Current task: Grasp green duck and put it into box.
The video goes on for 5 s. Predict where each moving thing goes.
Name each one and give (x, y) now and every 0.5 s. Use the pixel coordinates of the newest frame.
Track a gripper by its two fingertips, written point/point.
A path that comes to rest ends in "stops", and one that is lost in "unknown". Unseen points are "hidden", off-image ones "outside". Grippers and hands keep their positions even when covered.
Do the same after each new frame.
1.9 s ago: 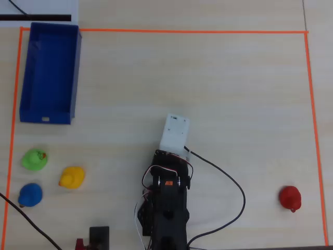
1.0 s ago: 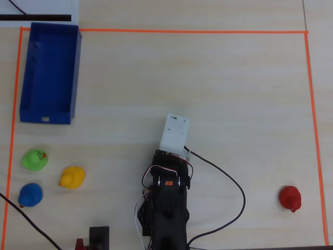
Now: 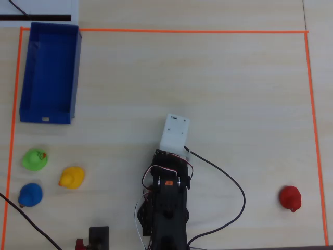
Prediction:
gripper: (168, 154)/(168, 154) (168, 154)/(168, 154) (168, 154)/(168, 154) (168, 155)/(165, 154) (135, 130)/(109, 124) (69, 148)/(36, 150) (48, 151)/(15, 155) (38, 157)/(6, 163) (46, 149)/(16, 156) (51, 151)/(22, 157) (52, 156)/(24, 161)

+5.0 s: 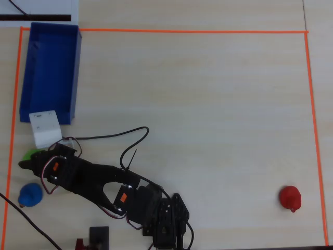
green rubber duck: (35, 160) (36, 159) (39, 157) (44, 151) (44, 109) (49, 84) (53, 92) (58, 99) (60, 102) stops
gripper: (52, 156)/(24, 161) (53, 156)/(28, 160) (47, 150)/(42, 150) (52, 148)/(48, 148) (62, 92)/(58, 90) (58, 79)/(55, 77) (46, 87)/(28, 78) (57, 74)/(57, 73) (120, 86)/(120, 86) (153, 117)/(153, 117) (158, 153)/(158, 153)

